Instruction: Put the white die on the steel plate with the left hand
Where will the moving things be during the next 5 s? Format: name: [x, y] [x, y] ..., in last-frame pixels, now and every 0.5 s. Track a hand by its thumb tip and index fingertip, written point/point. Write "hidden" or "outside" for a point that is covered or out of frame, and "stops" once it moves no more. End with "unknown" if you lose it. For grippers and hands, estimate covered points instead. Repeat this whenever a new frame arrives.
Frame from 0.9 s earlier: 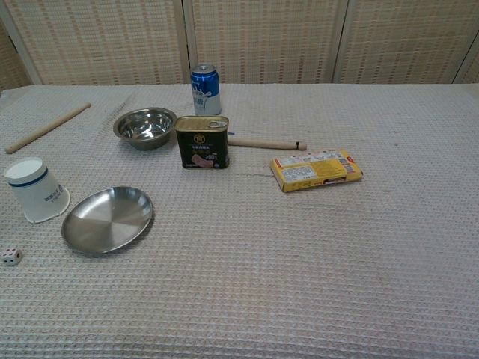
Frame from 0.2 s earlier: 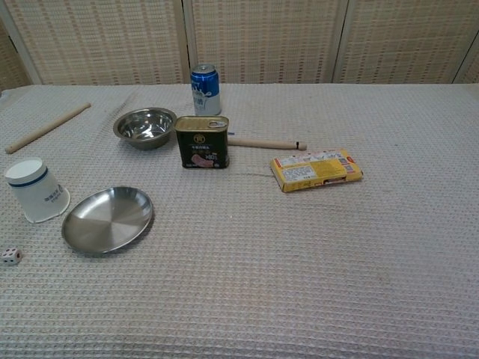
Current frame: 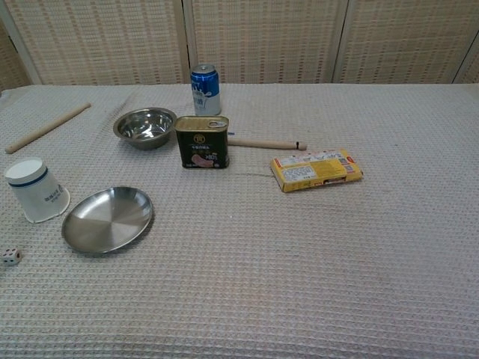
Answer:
white die: [11, 257] [11, 257] [11, 257] [12, 257] [13, 248] [61, 218] [93, 222] [97, 225] stops
left robot hand: outside [0, 268]/[10, 237] [0, 271]/[16, 242] [3, 268]/[22, 247] [6, 256]/[21, 240] [56, 225]/[68, 211] [87, 221]/[104, 197] [45, 187]/[72, 130] [16, 189]/[45, 125] [15, 194]/[44, 143] [18, 194]/[43, 156]

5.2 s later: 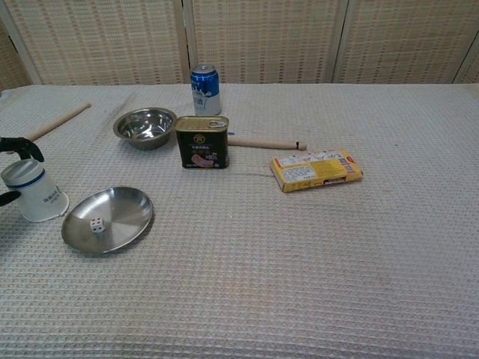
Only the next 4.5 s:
white paper cup with blue stripe: [35, 191] [43, 171] [86, 203] [84, 203] [89, 202] [85, 201] [86, 210] [76, 198] [62, 200] [7, 187]
round steel plate: [108, 220] [108, 220] [108, 220] [102, 219] [95, 219] stops
left robot hand: [19, 194]/[42, 159] [24, 177]/[49, 136] [67, 209]/[95, 168] [66, 208]/[92, 171] [72, 207]/[99, 171] [69, 206]/[96, 169] [69, 214]/[97, 177] [59, 203]/[86, 166] [45, 205]/[71, 165] [0, 188]/[7, 150]

